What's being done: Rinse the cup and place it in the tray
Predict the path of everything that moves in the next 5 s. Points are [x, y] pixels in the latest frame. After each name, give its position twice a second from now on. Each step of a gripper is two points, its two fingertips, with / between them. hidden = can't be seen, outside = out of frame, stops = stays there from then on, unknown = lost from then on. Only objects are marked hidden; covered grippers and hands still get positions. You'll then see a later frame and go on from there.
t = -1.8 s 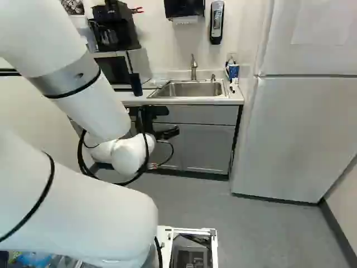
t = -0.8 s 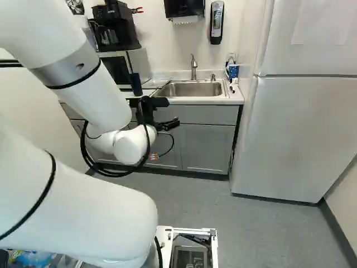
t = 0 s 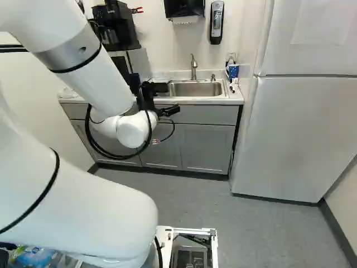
black robot gripper: [179, 108]/[143, 107] [179, 100]/[143, 100] [178, 93]/[142, 93] [177, 88]/[140, 87] [176, 81]/[138, 81] [174, 75]/[137, 75] [173, 68]/[135, 69] [172, 63]/[134, 63] [170, 57]/[132, 58] [169, 55]/[131, 55] [169, 54]/[131, 55]

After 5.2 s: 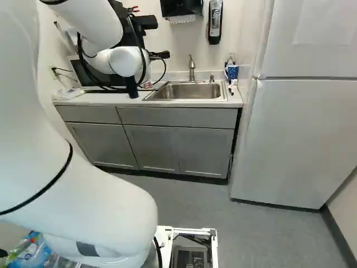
dark blue cup: [131, 86] [121, 90] [117, 94] [108, 97] [102, 99] [97, 101] [95, 101] [95, 101] [95, 101] [95, 101] hidden
metal faucet handle: [191, 59] [189, 60] [194, 61] [189, 63] [186, 63] [183, 64] stops
black robot gripper: [169, 54]/[131, 55] [169, 54]/[131, 55] [169, 54]/[131, 55] [169, 54]/[131, 55] [169, 54]/[131, 55] [169, 54]/[131, 55] [170, 54]/[134, 55] [171, 50]/[137, 51] [175, 54]/[144, 55] [179, 60]/[149, 60] [182, 62]/[153, 61]

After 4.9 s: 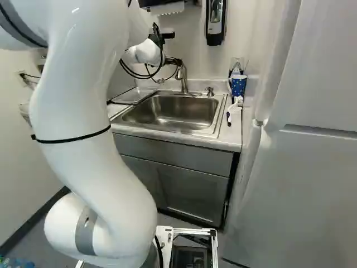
black robot gripper: [181, 62]/[153, 61] [182, 60]/[155, 60] [182, 56]/[155, 56] [183, 55]/[155, 55] [182, 54]/[152, 53] [181, 52]/[148, 52] [180, 59]/[146, 59] [178, 75]/[147, 76] [177, 91]/[145, 90] [176, 98]/[143, 97] [175, 99]/[141, 99]

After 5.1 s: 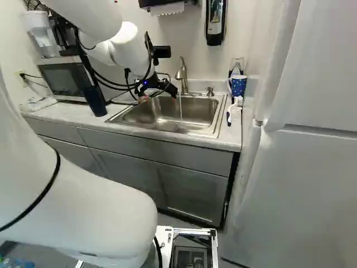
black robot gripper: [175, 99]/[141, 99] [166, 98]/[132, 99] [157, 97]/[123, 99] [148, 96]/[116, 100] [139, 96]/[108, 102] [129, 97]/[98, 103] [119, 97]/[87, 104] [111, 97]/[77, 103] [112, 100]/[77, 104] [114, 99]/[79, 102] [114, 96]/[80, 100]

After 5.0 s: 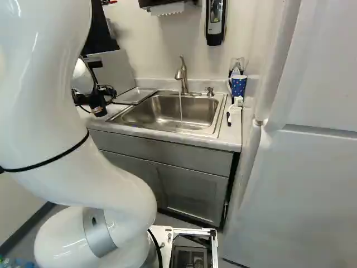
dark blue cup: [95, 101] [95, 101] [95, 101] [95, 101] [95, 101] [95, 101] [95, 101] [95, 101] [95, 101] [98, 98] [105, 96]
black robot gripper: [114, 96]/[80, 99] [114, 95]/[80, 98] [114, 97]/[80, 99] [112, 96]/[77, 98] [110, 96]/[76, 99] [112, 99]/[78, 102] [111, 99]/[78, 101] [109, 98]/[80, 100] [105, 98]/[85, 99] [108, 95]/[88, 96] [115, 92]/[95, 94]

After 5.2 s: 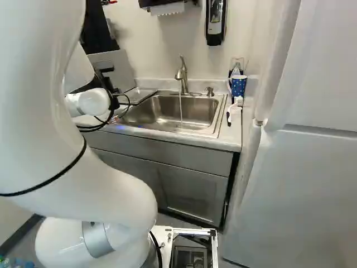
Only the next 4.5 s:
dark blue cup: [108, 95] [118, 95] [128, 94] [138, 95] [149, 96] [157, 98] [164, 99] [172, 100] [177, 100] [179, 100]
black robot gripper: [118, 92]/[98, 93] [128, 90]/[108, 92] [138, 90]/[118, 91] [148, 90]/[128, 91] [158, 93]/[139, 93] [167, 95]/[148, 95] [174, 96]/[155, 96] [181, 97]/[163, 97] [186, 98]/[168, 98] [188, 99]/[170, 99]

